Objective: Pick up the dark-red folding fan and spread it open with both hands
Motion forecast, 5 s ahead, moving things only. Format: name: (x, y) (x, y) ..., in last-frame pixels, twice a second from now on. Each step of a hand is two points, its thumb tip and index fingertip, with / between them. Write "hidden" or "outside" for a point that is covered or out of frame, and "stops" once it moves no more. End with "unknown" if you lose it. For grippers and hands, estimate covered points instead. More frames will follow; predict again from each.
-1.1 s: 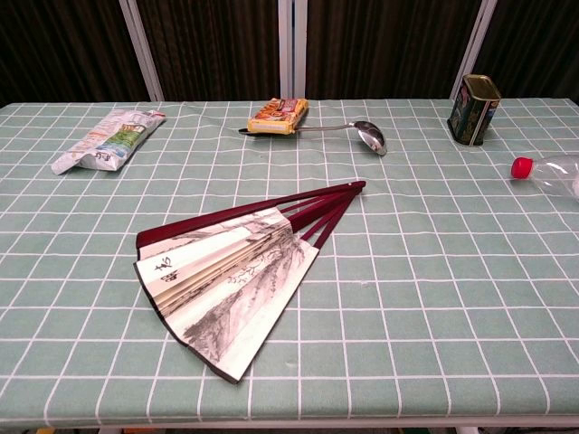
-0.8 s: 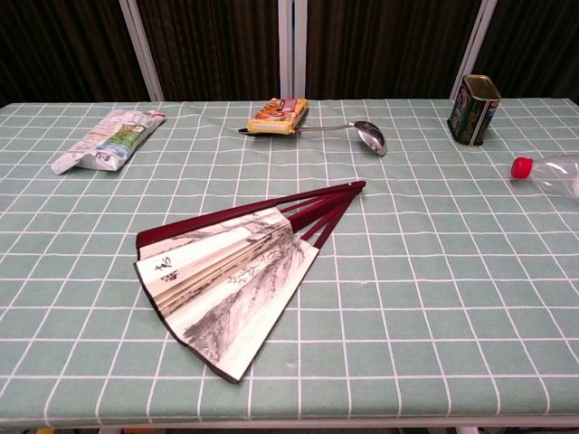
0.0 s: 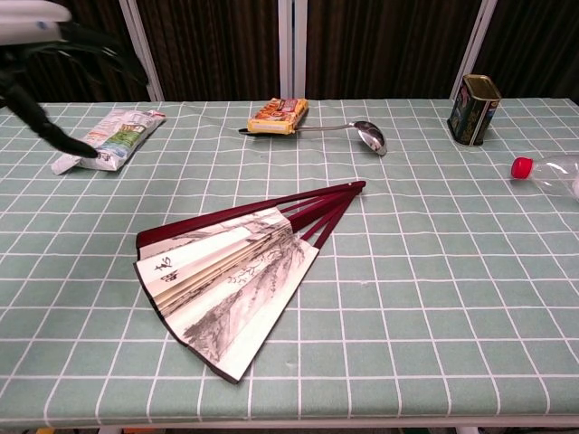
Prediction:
dark-red folding fan: (236, 268) (236, 268) (236, 268) (236, 268) (235, 269) (233, 274) (224, 278) (197, 184) (146, 76) (184, 106) (187, 99)
left robot hand: (96, 155)/(146, 83) (214, 192)/(247, 146) (252, 217)/(276, 179) (258, 222)/(279, 191) (262, 225)/(279, 199) (265, 226)/(277, 208) (265, 217)/(268, 197) (231, 116)/(230, 87) (194, 6)/(189, 0) (201, 2)/(194, 0) outside
right robot hand: outside outside outside outside outside outside outside outside (463, 158)/(414, 87) (330, 132)/(310, 81) (321, 97)/(323, 76)

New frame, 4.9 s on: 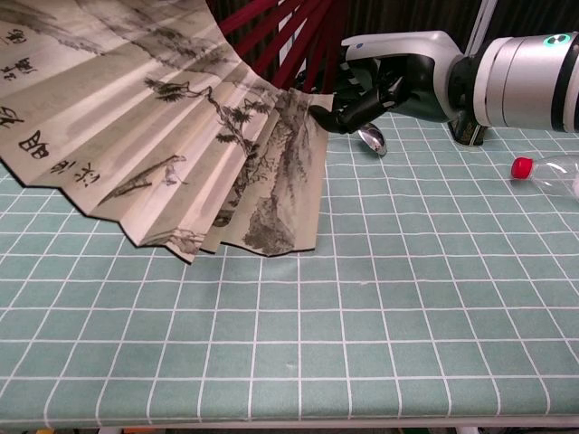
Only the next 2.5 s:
dark-red folding fan: (176, 101) (231, 89) (280, 71) (280, 93) (308, 164) (308, 231)
left robot hand: outside (167, 2)/(154, 0) (172, 32)/(154, 7) (187, 88)/(185, 65) (191, 174)/(232, 125) (191, 226)/(264, 146)
right robot hand: (310, 110)/(313, 89) (365, 46)/(365, 25) (437, 3)/(439, 0) (446, 32)/(432, 11) (463, 113)/(437, 50) (473, 166)/(435, 90)

